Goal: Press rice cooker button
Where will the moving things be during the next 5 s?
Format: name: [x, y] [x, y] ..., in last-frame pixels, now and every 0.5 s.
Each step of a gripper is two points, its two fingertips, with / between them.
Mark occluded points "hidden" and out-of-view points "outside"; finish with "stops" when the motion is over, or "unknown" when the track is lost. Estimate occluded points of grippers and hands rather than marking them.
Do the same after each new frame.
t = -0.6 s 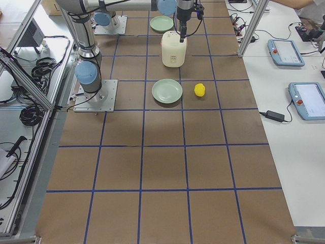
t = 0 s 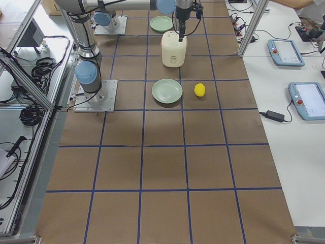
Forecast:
black robot gripper: [180, 42]/[181, 41] [179, 41]/[180, 40] [178, 40]/[178, 39] [177, 38]/[177, 37] [176, 32]/[176, 31] [176, 31]/[176, 30] [175, 35]/[175, 34] [174, 41]/[174, 40] [174, 43]/[174, 42] stops

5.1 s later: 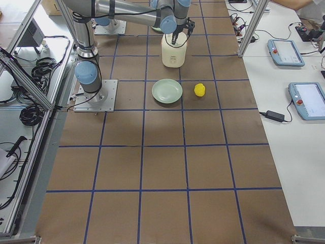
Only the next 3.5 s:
cream rice cooker: [174, 49] [174, 47] [174, 45] [174, 44] stops
black robot gripper: [173, 44]/[174, 43] [176, 35]/[176, 34] [177, 30]/[177, 29] [178, 33]/[178, 32] [178, 37]/[178, 36] [178, 39]/[178, 38] [176, 39]/[176, 38] [174, 39]/[174, 38]

